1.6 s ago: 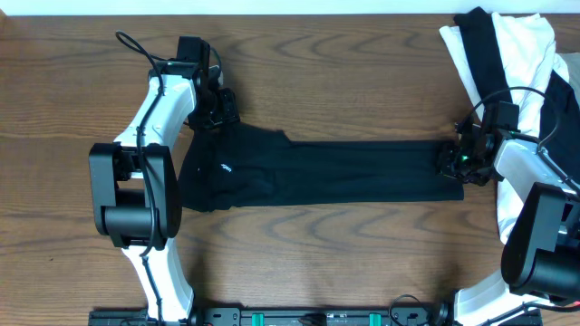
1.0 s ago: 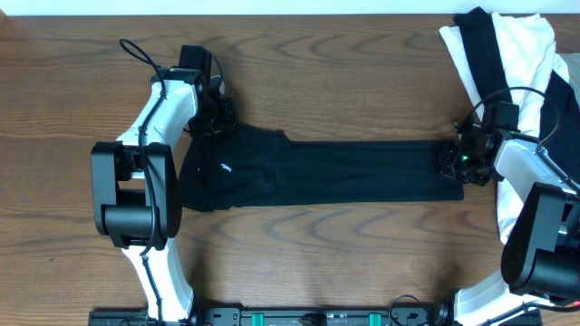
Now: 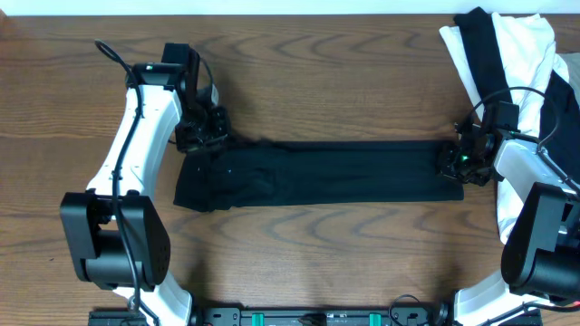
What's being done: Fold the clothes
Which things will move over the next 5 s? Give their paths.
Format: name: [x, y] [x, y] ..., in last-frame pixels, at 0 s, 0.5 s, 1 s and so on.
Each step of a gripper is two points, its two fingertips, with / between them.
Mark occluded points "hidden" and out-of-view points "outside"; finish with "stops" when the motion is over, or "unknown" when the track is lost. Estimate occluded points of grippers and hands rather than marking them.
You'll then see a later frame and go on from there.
black garment: [312, 174] [312, 174] [312, 174] [312, 174] [312, 174] [313, 175] [314, 175] [314, 175] [322, 174] [333, 173] [335, 173]
robot's left gripper: [230, 144]/[230, 143] [218, 171]/[229, 168] [224, 163]/[225, 162] [231, 155]/[232, 154] [206, 160]/[208, 159] [207, 162]/[209, 161] [205, 164]/[210, 163] [205, 165]/[210, 164] [205, 167]/[210, 165] [196, 174]/[220, 166] [187, 160]/[220, 149]
robot's right gripper: [440, 171]/[440, 171] [440, 171]/[440, 171] [440, 171]/[440, 171] [439, 173]/[439, 173] [439, 174]/[439, 174] [445, 158]/[470, 170] [447, 171]/[470, 184] [443, 172]/[463, 184] [446, 176]/[452, 180] [457, 170]/[457, 170] [467, 161]/[467, 161]

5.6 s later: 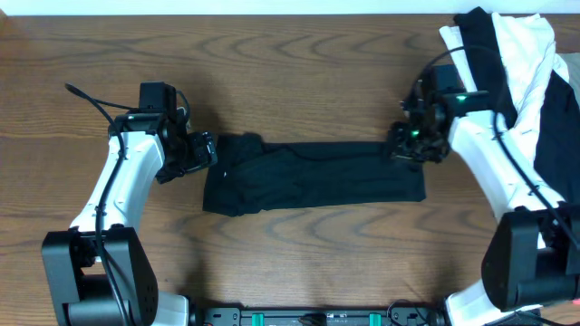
black garment: [310, 174] [304, 174] [302, 174] [302, 174] [302, 174] [300, 175] [297, 177] [297, 177] [298, 178] [293, 177] [265, 169]
robot's left gripper: [187, 166]/[221, 155] [187, 166]/[221, 155] [187, 166]/[221, 155] [187, 166]/[221, 155] [187, 166]/[221, 155] [187, 166]/[221, 155] [186, 167]/[222, 154] [193, 162]/[230, 151] [213, 178]/[246, 169] [232, 180]/[242, 177] [226, 173]/[226, 172]
robot's right gripper: [390, 156]/[391, 156] [352, 156]/[352, 156] [323, 153]/[342, 153] [334, 156]/[353, 155] [347, 139]/[366, 138] [326, 154]/[340, 153] [325, 154]/[342, 153] [356, 141]/[379, 139] [360, 142]/[384, 141] [361, 143]/[384, 141] [379, 138]/[401, 139]

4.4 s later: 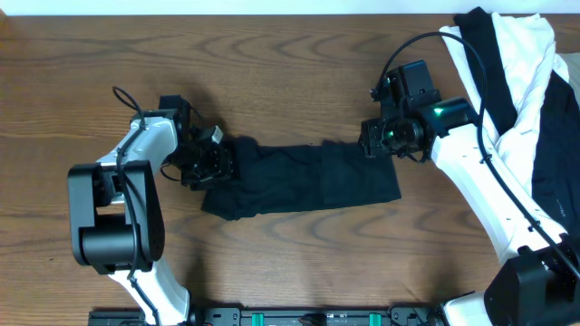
black garment: [299, 178] [271, 171] [242, 163] [247, 156] [275, 158] [289, 162] [297, 165] [301, 167] [301, 167] [304, 166] [304, 177]
robot's left gripper: [227, 181]/[244, 175] [233, 177]/[234, 177] [175, 162]/[176, 162] [209, 128]/[210, 127] [282, 145]/[283, 145] [307, 143]/[309, 143] [331, 155]/[348, 156] [274, 130]/[289, 129] [270, 140]/[285, 141] [268, 150]/[280, 151] [268, 172]/[276, 172]
robot's right gripper: [361, 142]/[384, 141] [369, 141]/[390, 140] [430, 142]/[454, 149] [439, 145]/[462, 152] [439, 148]/[462, 155] [439, 150]/[462, 157] [438, 152]/[462, 159] [377, 150]/[391, 149] [305, 154]/[316, 150] [320, 162]/[331, 160] [322, 153]/[337, 151]

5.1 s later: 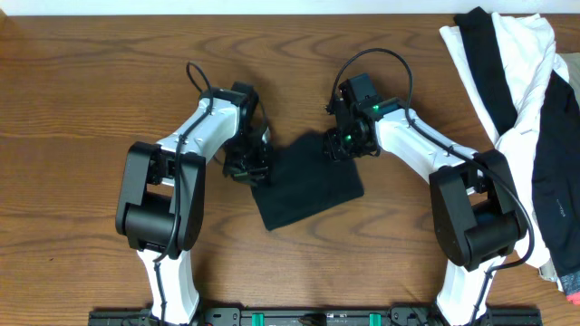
black garment: [304, 179] [303, 182] [302, 185] [291, 187] [286, 186] [287, 185] [289, 185] [290, 186] [279, 175] [207, 135] [114, 138]
robot's left gripper: [267, 184]/[274, 183] [250, 161]/[280, 161] [258, 145]/[286, 150] [259, 179]/[283, 180] [257, 197]/[277, 195] [248, 170]/[279, 168] [254, 163]/[286, 163] [273, 167]/[299, 166] [289, 168]/[290, 168] [180, 109]/[182, 108] [91, 136]/[100, 124]
robot's right gripper: [325, 154]/[342, 150] [338, 130]/[358, 124] [313, 181]/[325, 177] [307, 202]/[322, 198] [305, 177]/[323, 172] [313, 182]/[331, 176] [314, 145]/[337, 135] [322, 152]/[345, 142] [327, 159]/[350, 150] [336, 164]/[359, 155] [337, 165]/[360, 156]

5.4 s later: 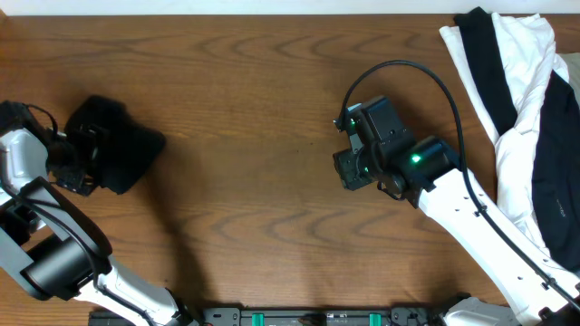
robot's left gripper: [105, 175]/[119, 137] [62, 145]/[82, 107] [76, 138]/[82, 129] [88, 162]/[95, 141] [46, 121]/[63, 90] [133, 92]/[173, 78] [208, 103]/[255, 111] [187, 130]/[237, 134] [184, 172]/[231, 172] stops
robot's right gripper: [337, 166]/[360, 157] [338, 166]/[362, 156] [340, 170]/[364, 160] [341, 171]/[365, 162] [341, 171]/[365, 162] [345, 142]/[385, 134] [393, 128]/[439, 130] [415, 155]/[466, 154] [414, 221]/[463, 221] [415, 234]/[463, 234] [424, 235]/[475, 234]

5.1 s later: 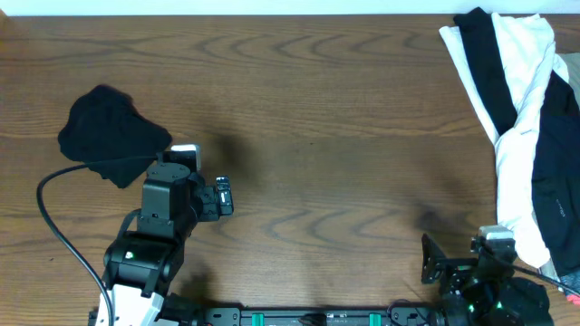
robot's left gripper: [186, 176]/[233, 176] [187, 176]/[233, 176] [187, 176]/[233, 176] [187, 176]/[233, 176] [187, 176]/[233, 176] [158, 189]/[206, 184] [162, 200]/[208, 195] [153, 182]/[200, 176] [158, 183]/[205, 179] stops
robot's right gripper: [425, 235]/[475, 233] [411, 189]/[458, 185] [409, 185]/[458, 179] stops

